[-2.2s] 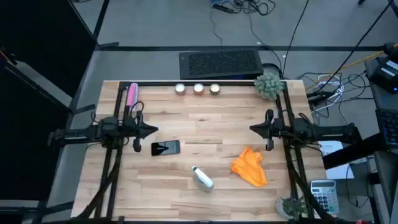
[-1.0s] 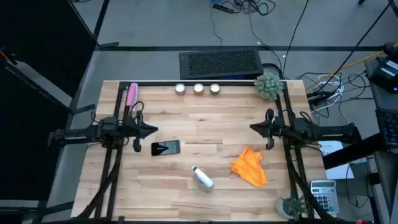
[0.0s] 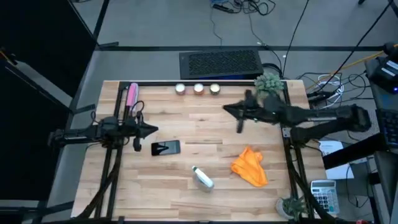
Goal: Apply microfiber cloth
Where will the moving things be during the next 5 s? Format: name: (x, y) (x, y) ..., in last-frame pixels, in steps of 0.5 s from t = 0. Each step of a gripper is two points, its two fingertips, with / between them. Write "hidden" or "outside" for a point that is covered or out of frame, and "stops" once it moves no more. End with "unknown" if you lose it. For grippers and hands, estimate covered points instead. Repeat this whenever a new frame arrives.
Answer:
smartphone with pink case: (165, 147) (165, 147) (165, 147) (165, 147) (171, 148) (173, 149) (172, 150) (170, 152) (171, 152) (173, 151) (179, 144)
left gripper: (159, 128)/(159, 129) (160, 129)/(160, 131) (159, 144)/(159, 146) (150, 147)/(149, 149) (157, 148)/(156, 150) (160, 149)/(159, 151) (159, 150)/(158, 152) (157, 151)/(157, 153) (160, 153)/(160, 154) (167, 154)/(166, 156) (170, 153)/(169, 154)
right gripper: (223, 106)/(223, 108) (193, 116)/(193, 118) (183, 131)/(185, 133) (183, 141)/(185, 142) (183, 144)/(183, 147) (182, 146)/(183, 149) (182, 147)/(183, 149) (182, 147)/(183, 150) (180, 147)/(182, 151) (177, 146)/(179, 152) (181, 141)/(182, 145)

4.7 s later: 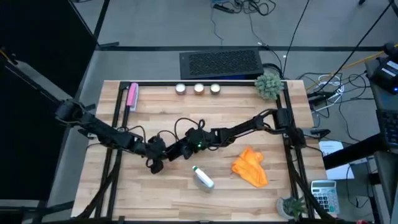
smartphone with pink case: (174, 151) (187, 136) (231, 150) (226, 169) (221, 187) (231, 179) (232, 162) (231, 159) (230, 158) (228, 158) (225, 161)
left gripper: (169, 154)/(169, 156) (172, 153)/(171, 154) (175, 166)/(175, 167) (187, 172)/(187, 174) (200, 178)/(199, 180) (194, 181)/(193, 182) (195, 169)/(194, 174) (197, 166)/(192, 181) (199, 159)/(194, 179) (198, 165)/(192, 185) (206, 166)/(199, 186)
right gripper: (176, 146)/(178, 153) (189, 134)/(190, 138) (231, 147)/(231, 151) (227, 167)/(228, 170) (224, 186)/(224, 189) (233, 177)/(233, 180) (235, 162)/(234, 164) (234, 159)/(233, 161) (233, 159)/(233, 161) (232, 159)/(231, 161) (228, 162)/(226, 164)

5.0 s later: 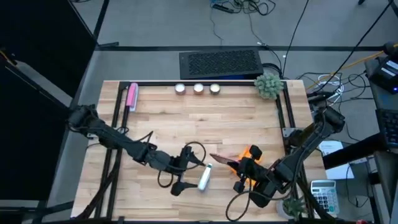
smartphone with pink case: (225, 161) (225, 167) (230, 176) (230, 180) (229, 183) (229, 187) (223, 184) (220, 181) (219, 179) (217, 177) (213, 179)
spray bottle with white nozzle: (205, 179) (203, 182) (203, 182) (204, 181) (204, 180) (205, 179) (199, 180) (193, 178) (189, 174) stops
left gripper: (206, 166)/(199, 186) (208, 165)/(200, 186) (207, 167)/(200, 187) (208, 166)/(201, 187) (208, 165)/(203, 186) (209, 164)/(204, 185) (209, 164)/(204, 185) (205, 164)/(201, 185) (197, 162)/(195, 183) (186, 158)/(183, 179) (179, 161)/(176, 181)
right gripper: (228, 162)/(226, 164) (228, 169)/(227, 170) (233, 177)/(232, 179) (233, 180)/(232, 183) (232, 184)/(231, 186) (232, 187)/(231, 189) (227, 184)/(226, 186) (224, 181)/(223, 183) (223, 179)/(222, 181) (221, 178)/(220, 180) (217, 180)/(217, 182)

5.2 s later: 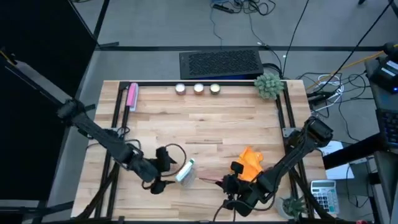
smartphone with pink case: (211, 181) (206, 175) (206, 173) (207, 174) (208, 174) (206, 170) (206, 170) (210, 172) (202, 182) (200, 180) (201, 177)
spray bottle with white nozzle: (187, 174) (191, 175) (186, 174) (188, 174) (187, 173) (185, 175) (185, 177) (185, 177) (186, 176) (183, 178) (181, 179)
left gripper: (177, 163)/(175, 182) (182, 169)/(181, 187) (181, 163)/(180, 183) (185, 156)/(182, 177) (188, 159)/(183, 180) stops
right gripper: (216, 182)/(215, 184) (210, 176)/(209, 178) (212, 174)/(211, 176) (212, 175)/(211, 177) (212, 175)/(211, 177) (210, 171)/(209, 174) (210, 170)/(209, 173) (213, 172)/(213, 174) (207, 182)/(207, 185) (205, 179)/(204, 182) (205, 176)/(205, 178)

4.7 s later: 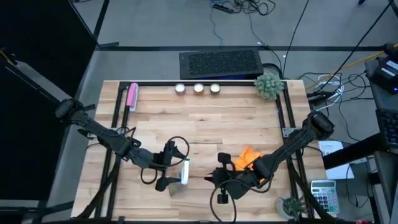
smartphone with pink case: (200, 177) (201, 176) (203, 174) (210, 171) (216, 174) (218, 183) (215, 184) (214, 181) (212, 180) (209, 181) (207, 182)
spray bottle with white nozzle: (181, 179) (180, 179) (182, 177) (190, 179) (196, 180) (201, 180) (206, 177) (202, 174) (197, 174) (192, 174) (189, 175)
left gripper: (189, 159)/(183, 180) (190, 159)/(183, 180) (191, 155)/(185, 177) (187, 161)/(182, 182) (185, 167)/(184, 187) (190, 168)/(191, 186) (193, 161)/(196, 179) (192, 163)/(195, 181) (189, 162)/(191, 180) (185, 160)/(186, 179) (181, 159)/(183, 178)
right gripper: (205, 177)/(204, 179) (206, 175)/(205, 178) (207, 173)/(206, 176) (214, 171)/(214, 173) (221, 174)/(220, 176) (222, 183)/(221, 185) (219, 185)/(218, 187) (218, 182)/(218, 184) (216, 182)/(216, 184) (214, 182)/(213, 184) (212, 183)/(212, 185)

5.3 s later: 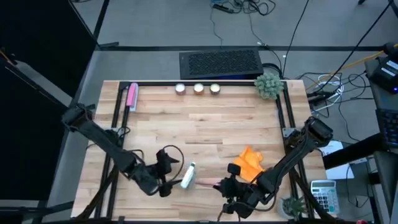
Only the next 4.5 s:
smartphone with pink case: (208, 183) (211, 175) (215, 179) (210, 183) (208, 181) (214, 185) (212, 178) stops
left gripper: (180, 161)/(183, 180) (178, 159)/(177, 180) (186, 165)/(183, 187) (188, 168)/(185, 189) (191, 166)/(189, 187) stops
right gripper: (213, 185)/(213, 187) (216, 174)/(215, 177) (218, 179)/(217, 182) (213, 182)/(211, 186) (211, 180)/(210, 184) (217, 183)/(216, 187) (214, 177)/(213, 181) stops

